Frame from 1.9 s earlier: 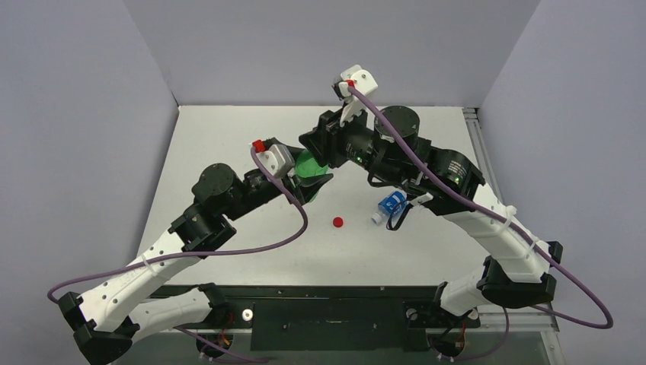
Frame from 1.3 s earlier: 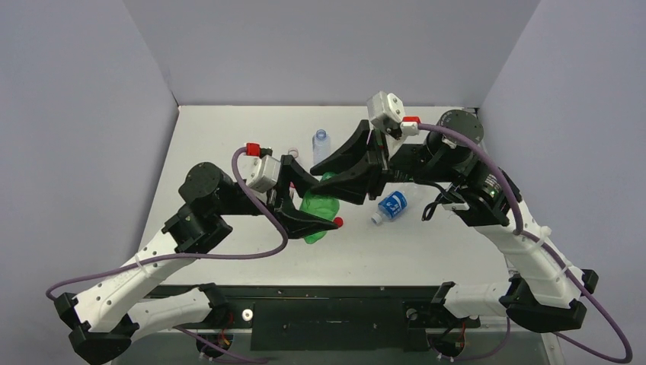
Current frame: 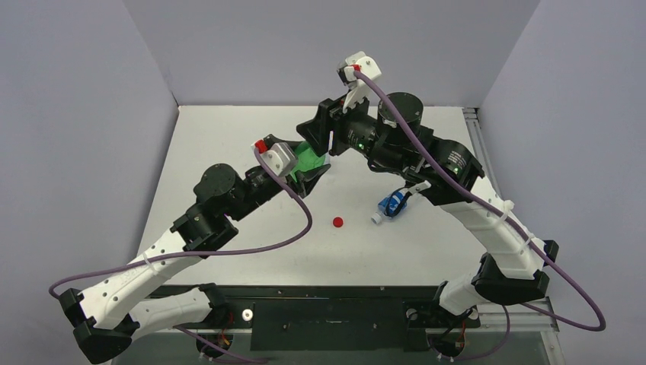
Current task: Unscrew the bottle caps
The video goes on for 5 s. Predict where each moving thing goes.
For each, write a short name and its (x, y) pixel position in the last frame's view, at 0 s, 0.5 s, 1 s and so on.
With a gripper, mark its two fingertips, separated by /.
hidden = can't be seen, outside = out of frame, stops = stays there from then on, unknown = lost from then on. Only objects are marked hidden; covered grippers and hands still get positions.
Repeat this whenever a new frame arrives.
green plastic bottle: (308, 166) (309, 168) (318, 198) (319, 201) (314, 182) (310, 169) (312, 173) (319, 193) (321, 217) (312, 196) (302, 193)
green bottle cap: hidden hidden (329, 171) (328, 172) (321, 157) (317, 148) hidden hidden (339, 155) (349, 139) hidden
robot's left gripper: (315, 145)/(328, 161) (315, 146)/(328, 162) (340, 183)/(342, 205) (341, 189)/(341, 211) (325, 155)/(336, 172) (319, 150)/(332, 166) (318, 149)/(331, 165) (343, 189)/(344, 210) (344, 209)/(339, 232) (327, 176)/(332, 194) (309, 174)/(316, 192)
robot's right gripper: (300, 126)/(313, 119) (302, 128)/(309, 124) (314, 168)/(316, 160) (320, 171)/(326, 139) (306, 120)/(332, 105) (302, 126)/(319, 117) (303, 132)/(310, 129) (313, 174)/(314, 166) (321, 164)/(322, 156) (340, 133)/(345, 128) (346, 196)/(351, 194)

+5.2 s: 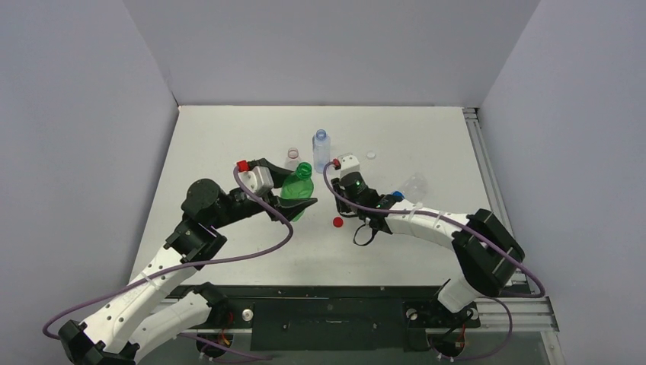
green plastic bottle: (297, 192) (297, 193) (298, 191) (299, 189) (300, 189) (306, 185) (329, 174) (350, 164) (343, 161) stops
robot's left gripper: (309, 178)/(316, 195) (309, 178)/(316, 196) (309, 178)/(316, 195) (311, 175)/(318, 192) (313, 175)/(320, 191) (313, 175)/(320, 192) (297, 167)/(315, 197) (280, 168)/(302, 194) stops
robot's right gripper: (339, 197)/(344, 196) (342, 208)/(347, 206) (339, 203)/(356, 201) (351, 125)/(373, 120) (298, 169)/(314, 154) (298, 167)/(303, 163) (336, 143)/(342, 140) (347, 140)/(353, 139) (339, 141)/(345, 140) (337, 141)/(349, 140) (340, 135)/(362, 135)

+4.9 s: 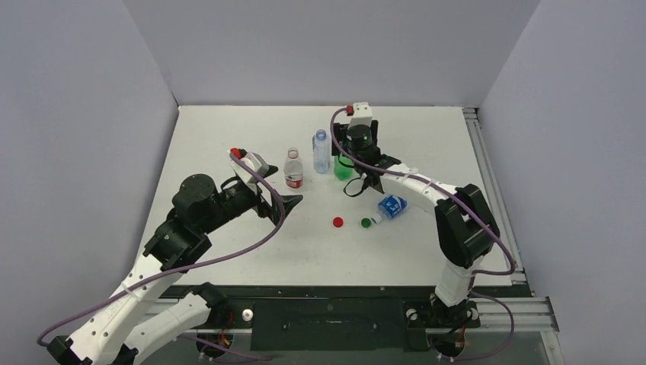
clear bottle with blue label: (400, 200) (400, 200) (400, 200) (400, 201) (363, 185) (325, 169) (310, 202) (302, 199) (301, 176) (299, 170) (297, 163)
robot's left gripper: (279, 169)/(301, 193) (281, 169)/(303, 194) (286, 171)/(307, 197) (288, 172)/(307, 198) (293, 159)/(309, 195) (299, 170)/(306, 200) (299, 177)/(302, 195) (307, 182)/(306, 189) (290, 159)/(298, 172) (289, 153)/(301, 166) (292, 154)/(305, 166)
robot's right gripper: (338, 138)/(360, 138) (386, 137)/(409, 148) (396, 187)/(417, 198) (388, 197)/(403, 205) (393, 160)/(407, 166) (315, 172)/(329, 167) (300, 221)/(312, 212) (295, 216)/(308, 207) (339, 138)/(365, 127) (327, 106)/(350, 99) (297, 120)/(313, 112)

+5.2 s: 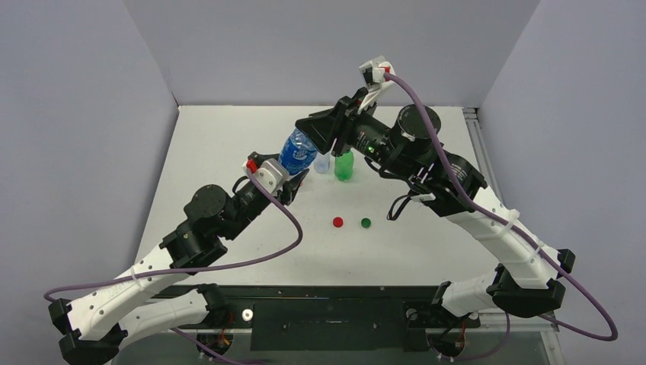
clear bottle with blue label: (296, 159) (298, 165) (300, 170) (304, 183) (307, 191) (299, 164) (292, 159) (292, 159) (306, 178) (309, 177) (299, 160)
robot's left gripper: (294, 154)/(306, 166) (287, 139)/(318, 168) (300, 145)/(311, 156) (308, 155)/(315, 170) (315, 169)/(318, 184) (301, 143)/(310, 155) (293, 134)/(304, 146) (293, 135)/(304, 146) (312, 157)/(317, 171) (311, 149)/(319, 161) (300, 136)/(310, 148)
robot's right gripper: (299, 122)/(306, 118) (298, 126)/(305, 123) (294, 131)/(302, 127) (299, 144)/(303, 137) (302, 160)/(305, 140) (315, 109)/(340, 96) (292, 122)/(307, 117) (292, 121)/(299, 118) (295, 149)/(295, 141) (311, 117)/(331, 97) (298, 109)/(323, 101)

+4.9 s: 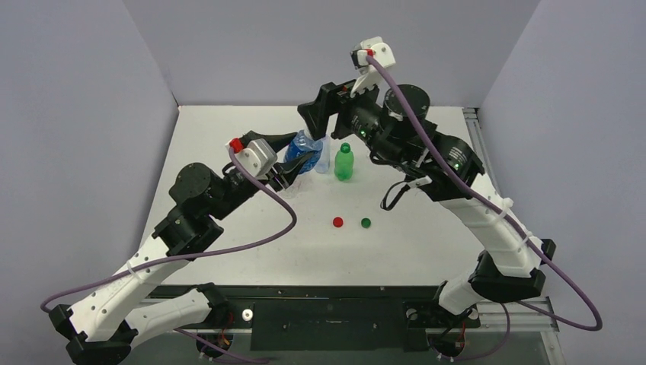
clear bottle with blue label: (300, 160) (295, 157) (301, 168) (307, 180) (311, 186) (303, 165) (296, 155) (292, 153) (292, 153) (293, 153) (304, 172)
robot's left gripper: (301, 137)/(311, 148) (295, 133)/(306, 143) (292, 129)/(303, 140) (305, 137)/(313, 149) (317, 161)/(320, 175) (305, 140)/(314, 151) (296, 133)/(306, 143) (291, 127)/(301, 137) (290, 128)/(301, 138) (290, 129)/(301, 138) (302, 138)/(310, 150)
robot's right gripper: (301, 107)/(325, 98) (292, 114)/(307, 110) (290, 115)/(298, 113) (291, 123)/(296, 117) (298, 157)/(298, 147) (300, 113)/(329, 98) (292, 116)/(315, 110) (282, 116)/(298, 113) (283, 113)/(295, 111) (286, 111)/(294, 109) (288, 123)/(294, 119)

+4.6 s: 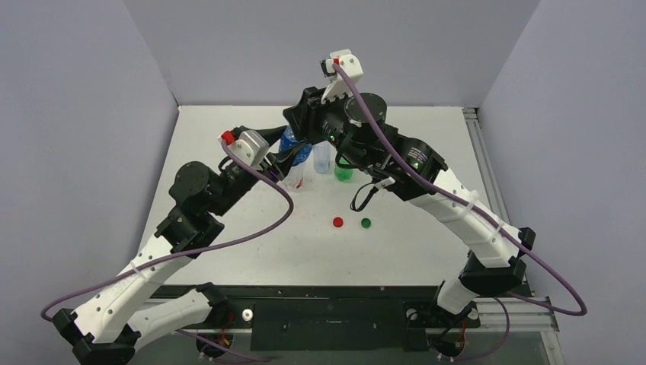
clear bottle with blue label: (293, 153) (309, 179) (314, 193) (306, 168) (305, 167) (306, 170) (306, 174) (297, 192) (301, 194) (304, 191) (308, 187)
robot's left gripper: (292, 130)/(302, 139) (311, 151)/(316, 165) (319, 167)/(320, 182) (306, 143)/(314, 155) (302, 144)/(308, 157) (304, 143)/(309, 156) (295, 132)/(305, 169) (282, 126)/(284, 170) (300, 123)/(307, 150) (301, 135)/(302, 147) (299, 132)/(302, 153)
robot's right gripper: (286, 112)/(294, 110) (292, 142)/(296, 135) (295, 164)/(294, 151) (307, 128)/(335, 109) (325, 178)/(336, 147) (299, 184)/(300, 155) (296, 184)/(293, 171) (290, 205)/(284, 192) (295, 210)/(291, 197) (294, 203)/(290, 191) (298, 199)/(296, 186)

